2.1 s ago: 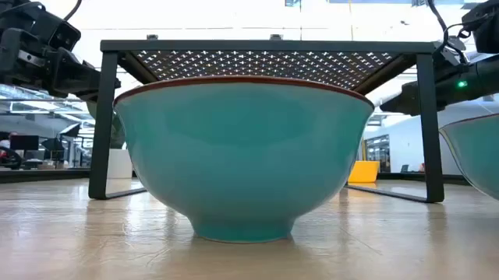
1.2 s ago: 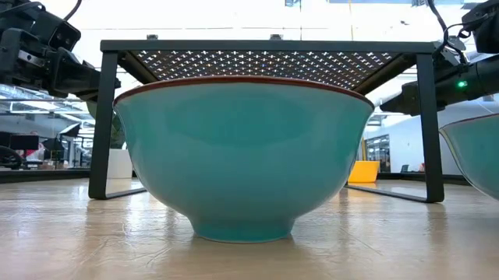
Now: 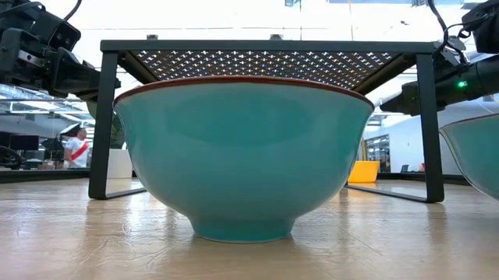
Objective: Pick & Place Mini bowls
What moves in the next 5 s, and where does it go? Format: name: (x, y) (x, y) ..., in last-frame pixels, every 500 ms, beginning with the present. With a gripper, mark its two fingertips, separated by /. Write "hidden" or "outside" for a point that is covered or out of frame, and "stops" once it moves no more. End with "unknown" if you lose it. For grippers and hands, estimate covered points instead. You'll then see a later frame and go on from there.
robot's right gripper: (384, 124)/(393, 119) (384, 124)/(393, 119) (384, 124)/(393, 119) (384, 124)/(393, 119) (384, 124)/(393, 119) (384, 124)/(393, 119) (384, 124)/(393, 119) (384, 124)/(393, 119) (384, 124)/(393, 119) (383, 120)/(393, 117) (381, 92)/(391, 101)

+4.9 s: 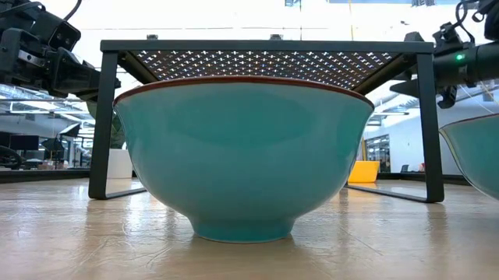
yellow mini bowl: (360, 171) (360, 171) (360, 171) (360, 171) (360, 171) (360, 171) hidden hidden hidden (285, 70) (268, 64)
robot's left gripper: (121, 85)/(117, 83) (121, 85)/(117, 83) (121, 85)/(117, 83) (121, 85)/(117, 83) (122, 82)/(118, 80) (122, 80)/(118, 78) (122, 78)/(118, 77) (122, 78)/(118, 76) (123, 73)/(119, 71) (127, 46)/(124, 43) (134, 59)/(134, 55)
robot's right gripper: (381, 93)/(391, 102) (381, 92)/(391, 101) (378, 91)/(387, 101) (371, 79)/(375, 91) (361, 113)/(375, 114) (363, 162)/(376, 162) (364, 171)/(376, 171) (363, 163)/(364, 163) (333, 93)/(333, 93) (310, 75)/(310, 75) (289, 68)/(289, 68)

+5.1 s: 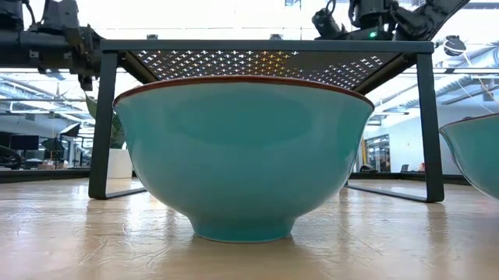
yellow mini bowl: (264, 62) (255, 57) (246, 53) (237, 49) (221, 42) (194, 28) (188, 29) (188, 42) (186, 61) stops
robot's left gripper: (136, 55)/(137, 49) (182, 41)/(194, 37) (216, 49)/(229, 54) (217, 51)/(222, 52) (203, 40)/(203, 40) (192, 33)/(192, 33) (190, 40)/(190, 40) (199, 82)/(199, 81) (194, 90)/(194, 90) (195, 88)/(196, 87) (203, 78)/(206, 70)
robot's right gripper: (286, 66)/(286, 66) (264, 58)/(264, 58) (259, 44)/(259, 44) (254, 47)/(254, 47) (260, 65)/(266, 62) (304, 53)/(311, 54) (321, 73)/(328, 75) (324, 78)/(330, 80) (324, 82)/(331, 83) stops

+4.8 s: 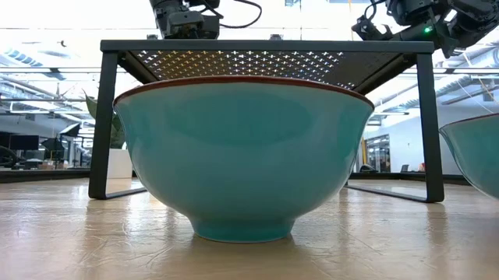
yellow mini bowl: hidden hidden hidden hidden hidden hidden hidden (136, 169) (117, 169) stops
robot's left gripper: (197, 90)/(199, 85) (196, 63)/(200, 61) (178, 85)/(185, 84) (161, 126)/(166, 128) (163, 145)/(164, 149) (160, 160)/(162, 165) (157, 172)/(155, 178) (122, 181)/(122, 183) (118, 179)/(118, 179) (132, 133)/(139, 133) (97, 151)/(111, 153)

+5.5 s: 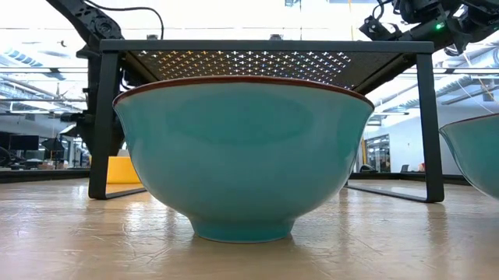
yellow mini bowl: (118, 170) (118, 170) (118, 170) (118, 170) (118, 170) (118, 170) (116, 170) (115, 170) (123, 145) (139, 110) (164, 64)
robot's left gripper: (97, 162)/(110, 164) (101, 166)/(112, 167) (102, 166)/(111, 167) (102, 166)/(112, 167) (104, 166)/(113, 167) (104, 166)/(113, 167) (104, 166)/(113, 167) (101, 166)/(102, 166) (110, 147)/(110, 147) (133, 100)/(133, 100) (162, 54)/(162, 54)

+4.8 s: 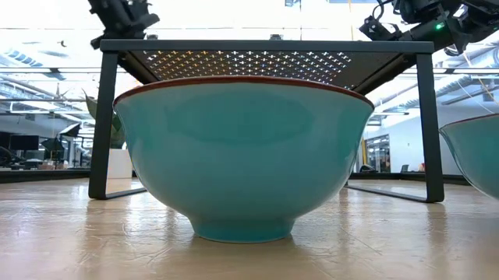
yellow mini bowl: (155, 79) (178, 43) (193, 24) (191, 29) (189, 38) (187, 49) (186, 56) stops
robot's left gripper: (149, 69)/(150, 69) (169, 42)/(169, 42) (188, 30)/(188, 30) (191, 44)/(191, 44) (187, 46)/(187, 46) (188, 56)/(188, 56) (193, 58)/(194, 57) (195, 56)/(195, 54) (200, 51)/(201, 45) (203, 50)/(199, 50) (211, 54)/(211, 54)

